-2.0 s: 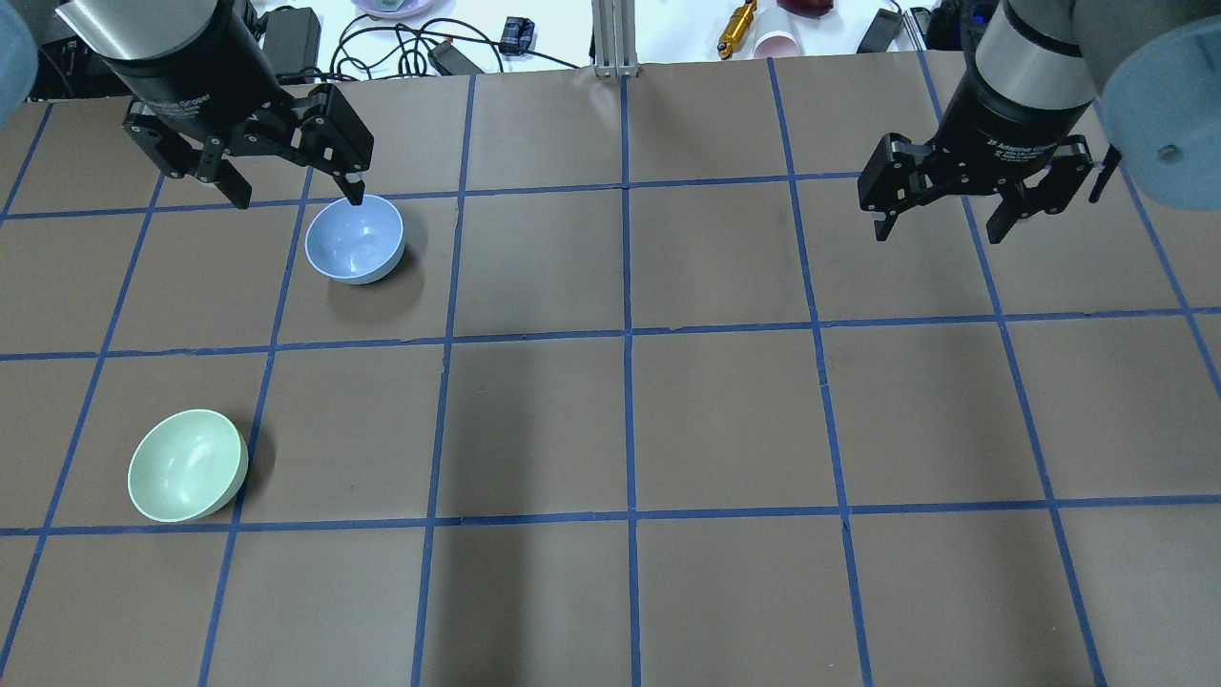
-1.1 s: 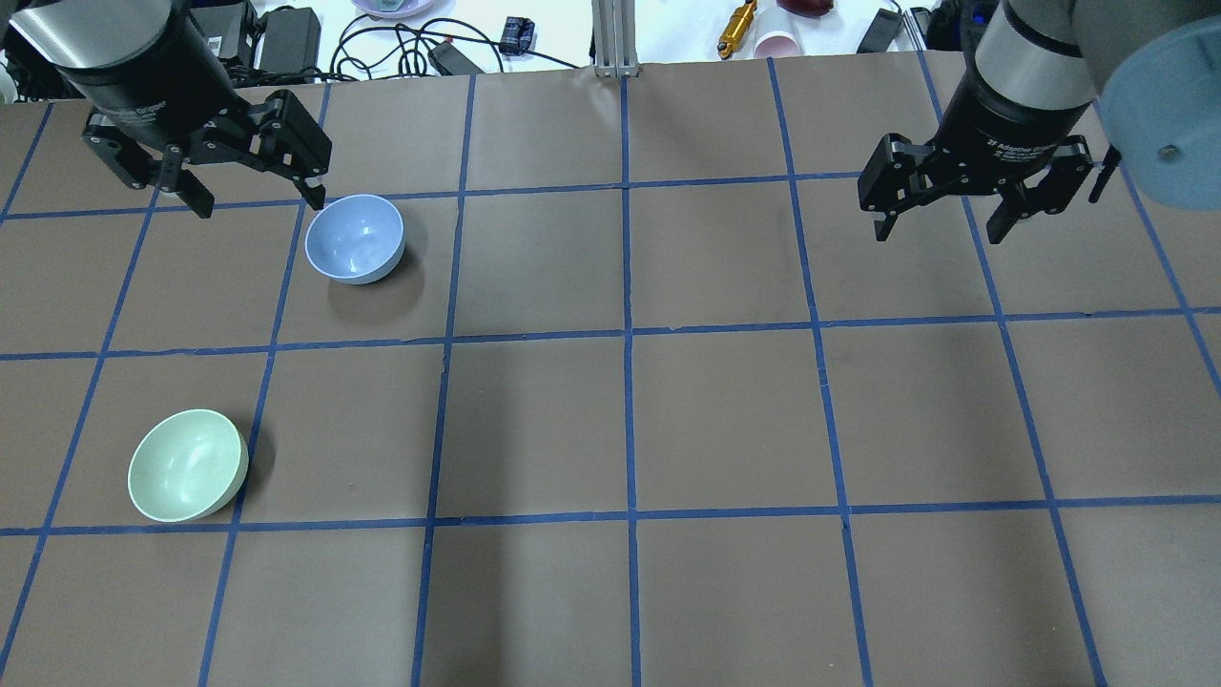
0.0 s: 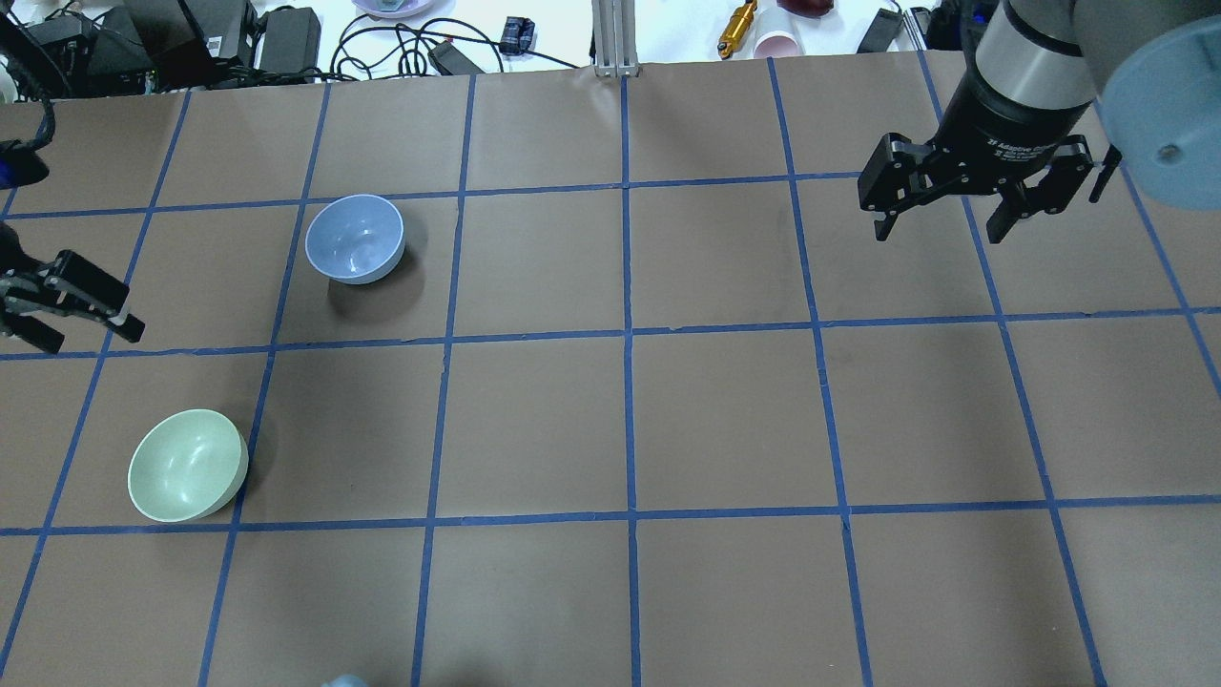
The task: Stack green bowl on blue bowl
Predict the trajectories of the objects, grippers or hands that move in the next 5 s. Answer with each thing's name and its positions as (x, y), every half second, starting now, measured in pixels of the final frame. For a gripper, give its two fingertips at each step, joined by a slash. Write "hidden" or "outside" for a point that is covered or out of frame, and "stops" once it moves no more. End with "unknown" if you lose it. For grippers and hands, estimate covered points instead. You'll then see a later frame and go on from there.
green bowl: (187, 466) (187, 466) (187, 466) (187, 466) (187, 466) (187, 467) (187, 470) (185, 471) (168, 438) (187, 357) (220, 274)
robot's left gripper: (63, 345)/(140, 334) (70, 436)/(131, 425) (108, 471)/(165, 461) (122, 488)/(177, 478) (132, 490)/(184, 481) (147, 490)/(188, 483) (169, 486)/(177, 485) (166, 483)/(173, 482) (153, 456)/(158, 455) (133, 373)/(139, 372) (202, 296)/(207, 294)

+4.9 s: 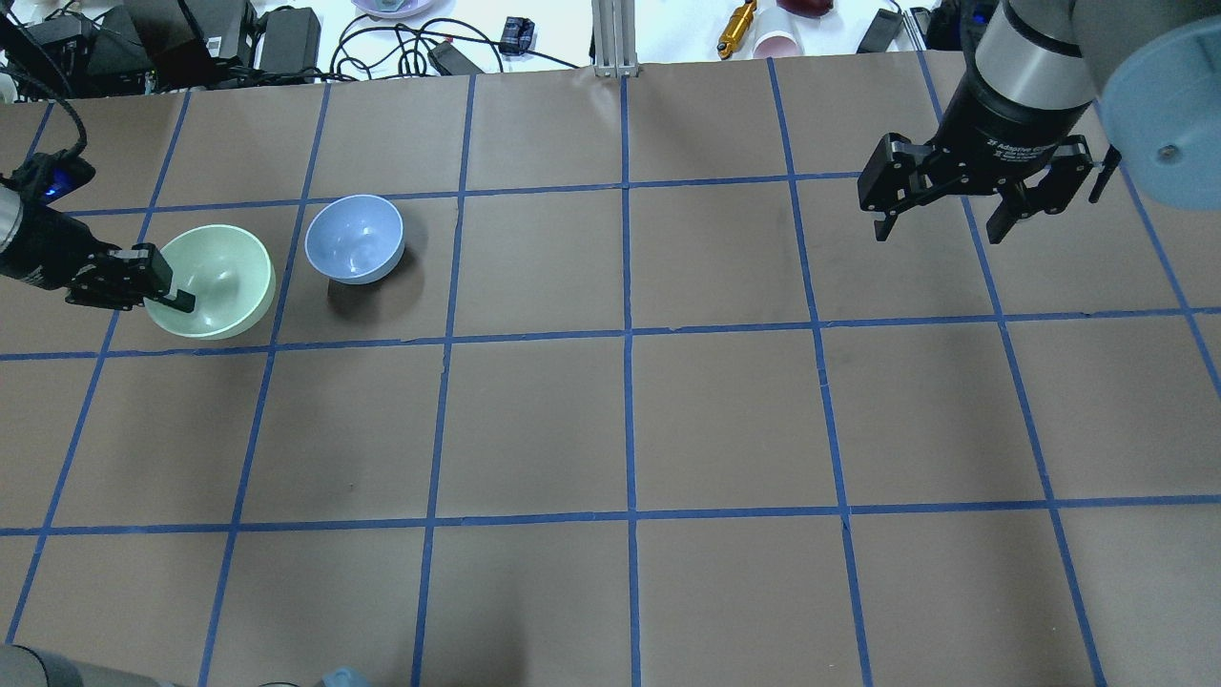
green bowl: (210, 282) (263, 235) (300, 204) (322, 205) (328, 209) (335, 217) (343, 225) stops
robot's left gripper: (187, 307)/(192, 305) (262, 252)/(267, 249) (282, 228)/(287, 225) (298, 232)/(303, 230) (304, 237)/(308, 234) (298, 238)/(315, 229) (262, 225)/(309, 200) (240, 209)/(307, 190) (267, 197)/(354, 185) (270, 211)/(369, 200) (261, 214)/(363, 206)

